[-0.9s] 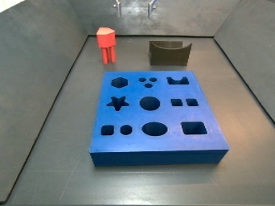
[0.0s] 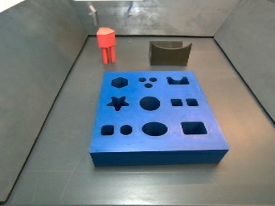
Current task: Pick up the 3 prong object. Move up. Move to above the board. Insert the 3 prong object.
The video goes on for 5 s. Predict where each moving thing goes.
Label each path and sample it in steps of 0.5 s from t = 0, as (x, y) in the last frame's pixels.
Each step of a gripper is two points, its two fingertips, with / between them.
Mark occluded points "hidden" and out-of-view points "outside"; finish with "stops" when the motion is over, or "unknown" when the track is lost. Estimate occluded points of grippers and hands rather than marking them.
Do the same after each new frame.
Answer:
red three-prong peg: (107, 44) (105, 44) (102, 44) (101, 45) (100, 43) (100, 39) (100, 27) (99, 10) (98, 0) hidden hidden
gripper: (126, 26)/(100, 26) (115, 37)/(89, 38) (111, 45)/(99, 46) (110, 46)/(98, 46) (109, 46)/(98, 46) (110, 41)/(98, 41) (111, 29)/(97, 29) (112, 11)/(95, 11) outside outside outside

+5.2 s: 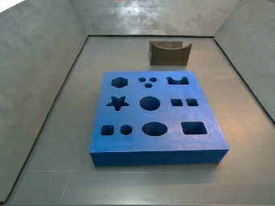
red three-prong peg: hidden (131, 4) (132, 10) (134, 25) (135, 37) (142, 51) (145, 56) (147, 57) (150, 58) stops
gripper: outside outside (144, 7)/(123, 8) (142, 24)/(125, 28) (144, 37)/(129, 42) (153, 54)/(141, 59) (152, 56)/(141, 61) (154, 57)/(143, 63) (158, 58)/(147, 64) (163, 59)/(151, 65) (154, 59)/(142, 64)

